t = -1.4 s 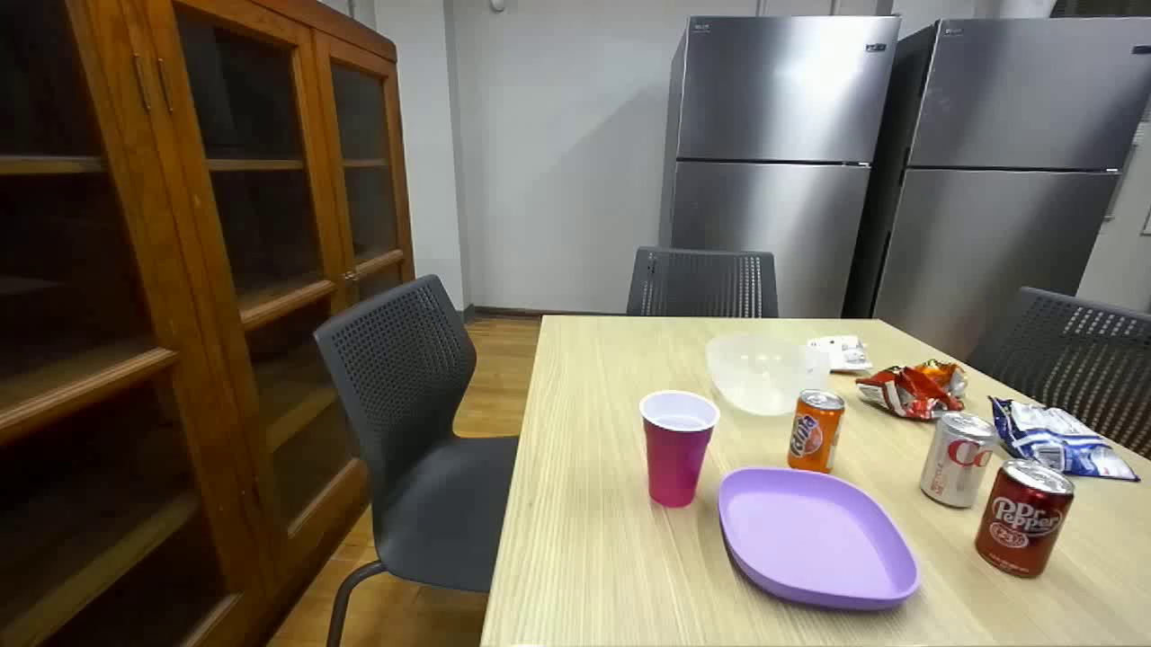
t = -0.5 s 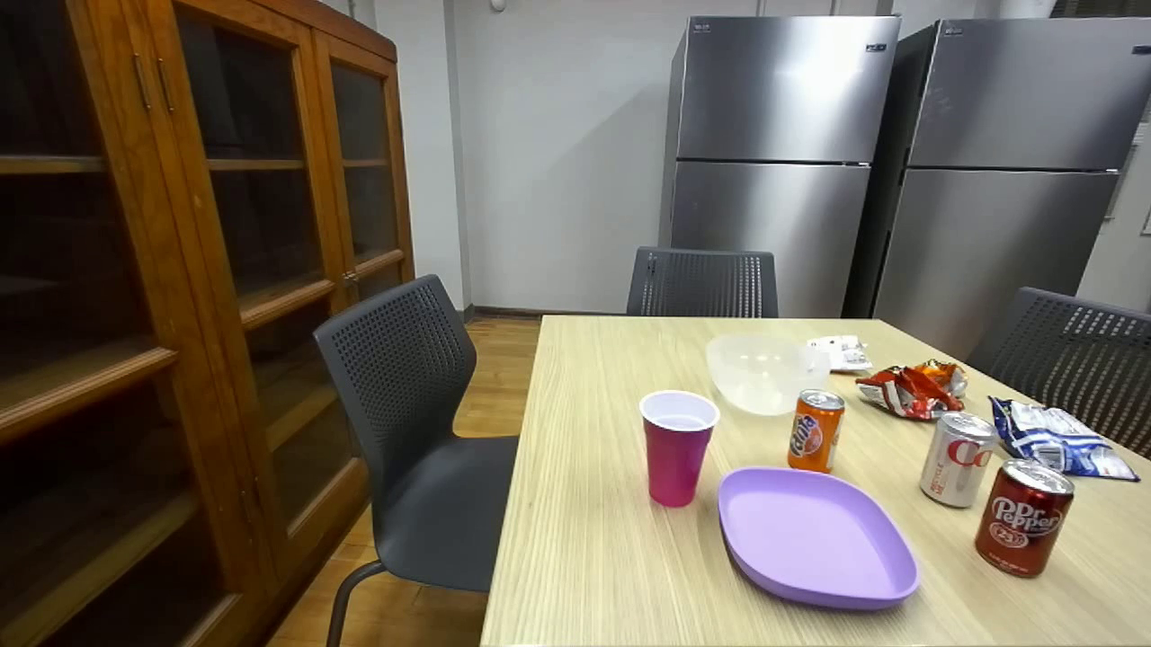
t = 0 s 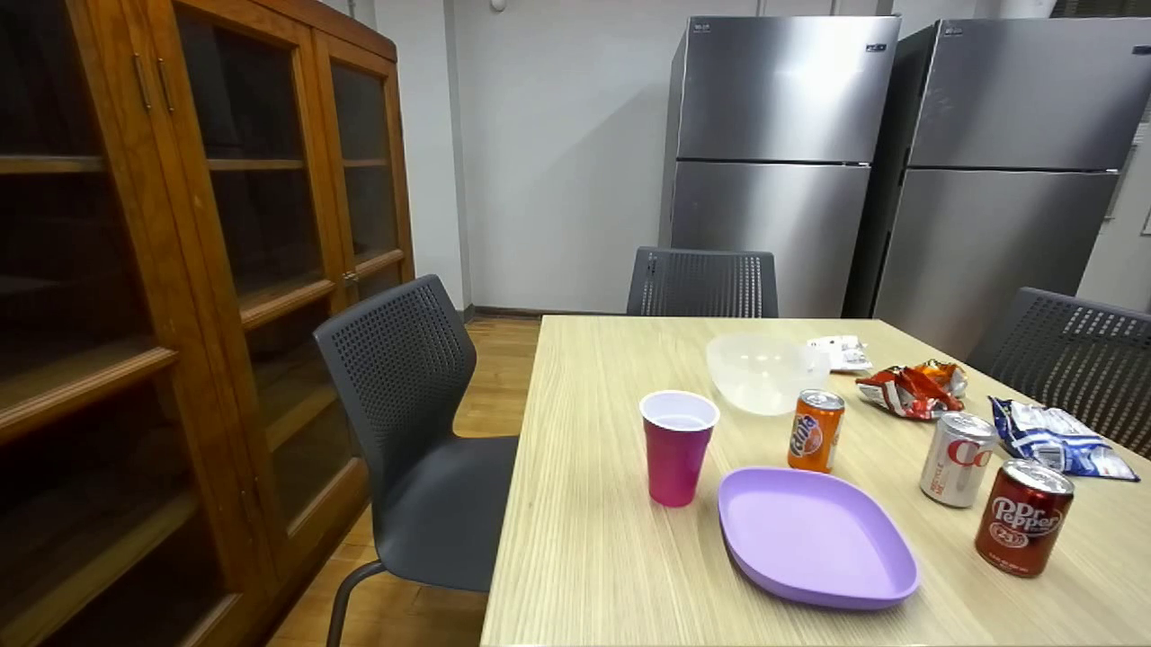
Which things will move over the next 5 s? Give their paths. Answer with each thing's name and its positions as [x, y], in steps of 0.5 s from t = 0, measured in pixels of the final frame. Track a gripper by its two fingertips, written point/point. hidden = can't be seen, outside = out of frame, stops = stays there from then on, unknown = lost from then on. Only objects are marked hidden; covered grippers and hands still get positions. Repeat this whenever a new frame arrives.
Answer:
gripper: outside outside/[1116, 289] [1121, 287]/[1038, 304] [1050, 305]/[973, 320] [1014, 322]/[940, 337] [1016, 323]/[942, 338] [983, 329]/[910, 342] [920, 348]/[849, 358] [882, 372]/[813, 380] [863, 387]/[797, 395] [845, 403]/[781, 409]

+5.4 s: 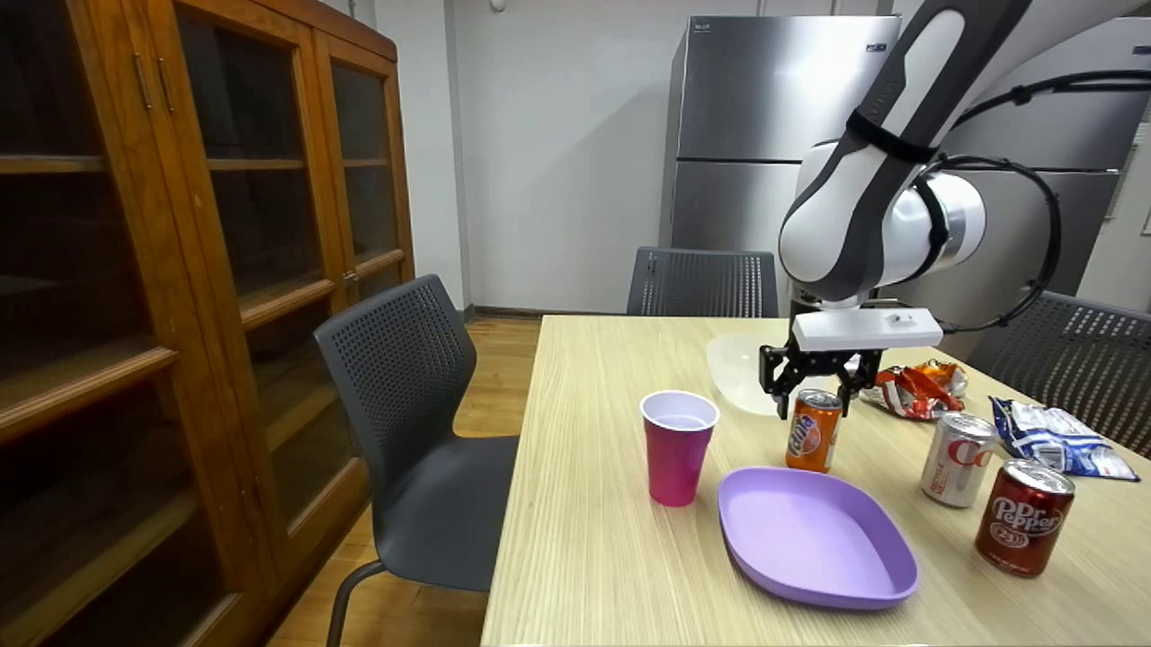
orange Fanta can: [813, 433] [802, 422] [789, 408] [782, 406] [777, 426] [779, 456] [780, 471] [780, 488] [780, 500] [774, 513] [773, 514]
gripper: [838, 412]/[783, 417] [830, 413]/[787, 417] [811, 392]/[769, 397] [804, 386]/[758, 392] [801, 405]/[750, 412] [803, 434]/[749, 440] [807, 449]/[751, 454] [807, 465]/[750, 470] [807, 477]/[749, 481] [810, 481]/[744, 486] [816, 458]/[732, 464]

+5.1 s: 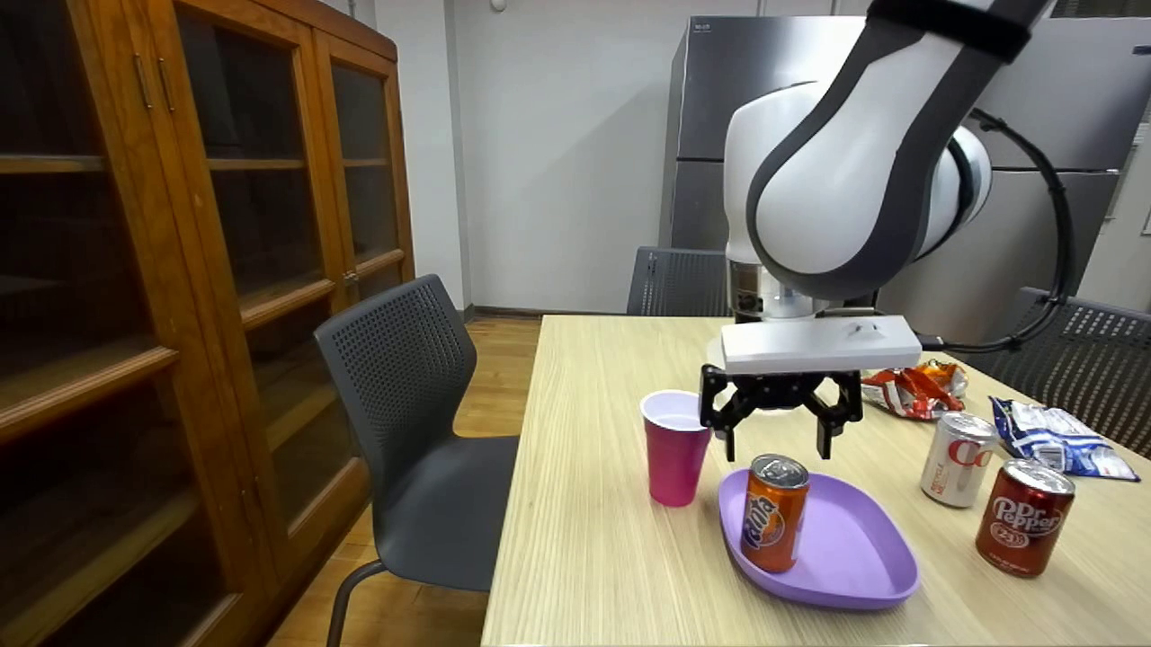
gripper: [817, 452]/[732, 457] [844, 405]/[761, 408] [908, 378]/[827, 383] [935, 375]/[858, 384] [940, 377]/[866, 387] [984, 389]/[909, 399] [1017, 421]/[936, 425] [1027, 438]/[944, 434] [1018, 440]/[937, 435] [1002, 446]/[936, 442] [990, 447]/[938, 443]

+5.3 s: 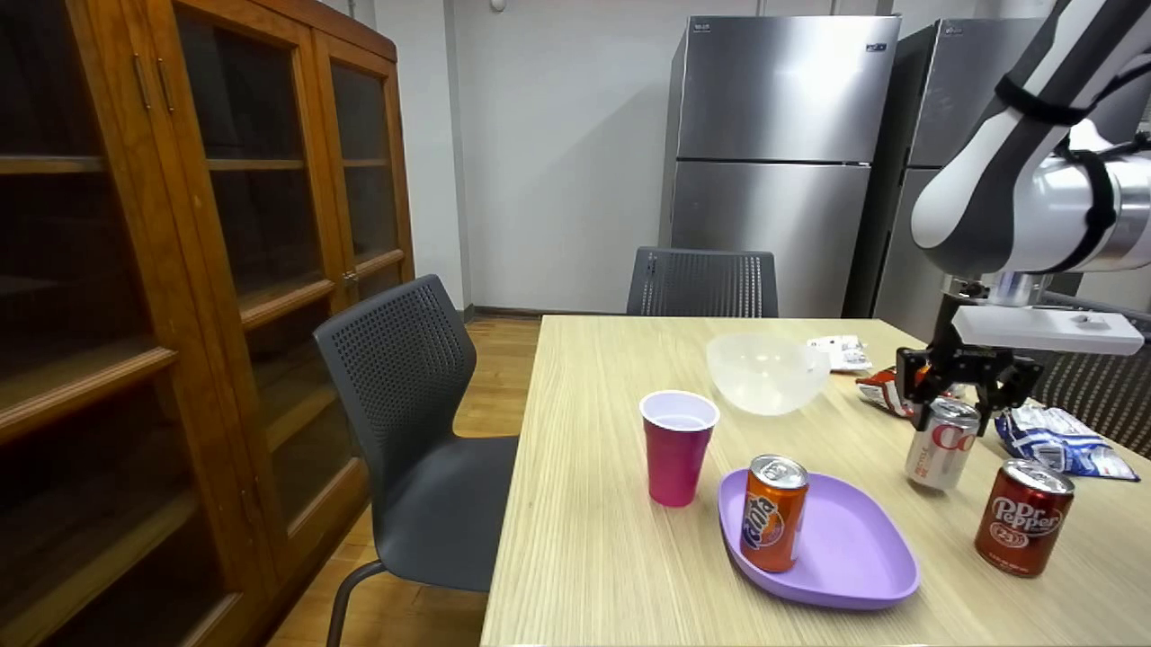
silver Diet Coke can: [941, 444] [907, 424] [859, 422] [830, 433] [820, 450] [825, 469] [822, 478] stops
gripper: [972, 432]/[921, 429] [935, 413]/[887, 412] [885, 406]/[839, 408] [853, 415]/[807, 419] [842, 432]/[797, 437] [845, 452]/[799, 458] [842, 458]/[797, 465] [850, 441]/[783, 450] [854, 411]/[788, 418] [886, 378]/[819, 383] [935, 347]/[867, 350]

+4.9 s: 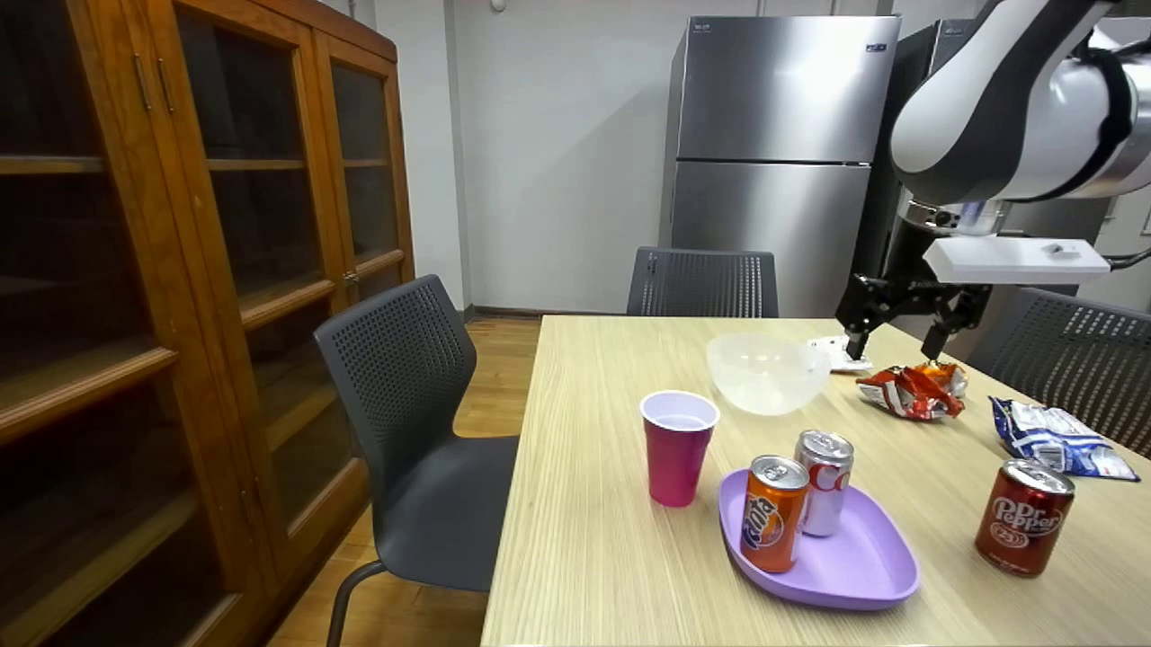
gripper: [923, 355]/[855, 358] [962, 338]/[892, 340] [987, 336]/[915, 337] [997, 340]/[924, 341] [996, 341]/[924, 342] [993, 338]/[921, 340] [985, 338]/[915, 340] [983, 333]/[915, 334] [967, 331]/[903, 333] [955, 334]/[892, 332] [945, 335]/[883, 332]

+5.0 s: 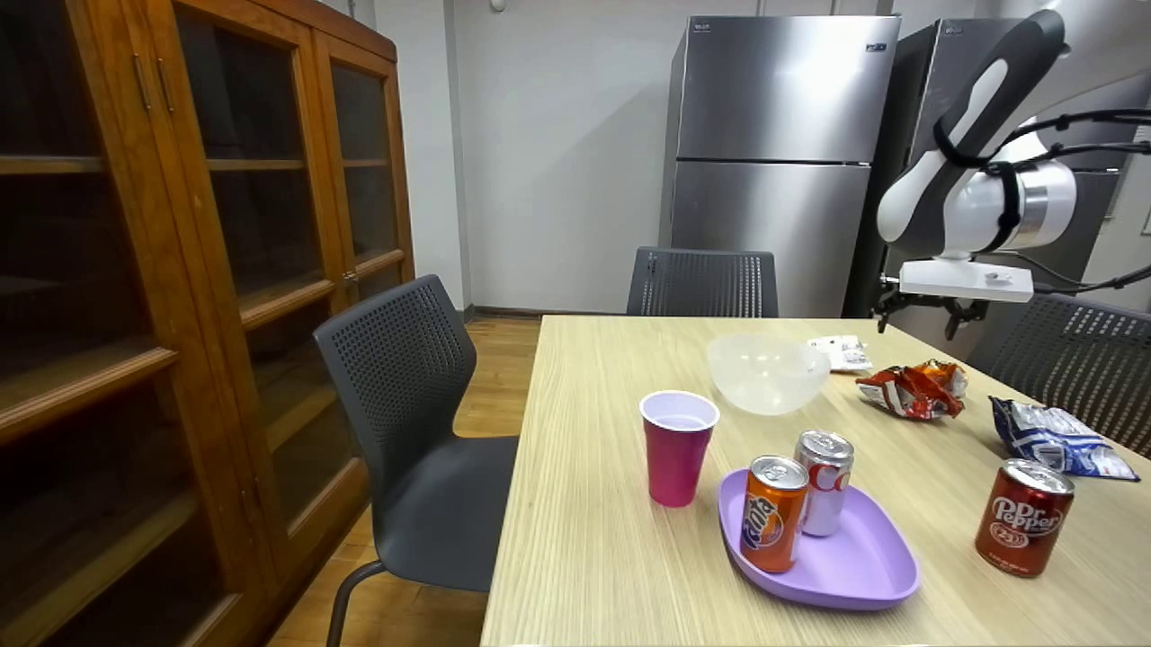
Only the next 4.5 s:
gripper: [945, 335]/[883, 332] [945, 337]/[883, 333] [938, 335]/[878, 332] [922, 341]/[865, 337] [907, 347]/[853, 341] [894, 355]/[842, 346] [884, 360]/[834, 349] [886, 367]/[837, 354] [885, 368]/[837, 354] [870, 367]/[849, 360]

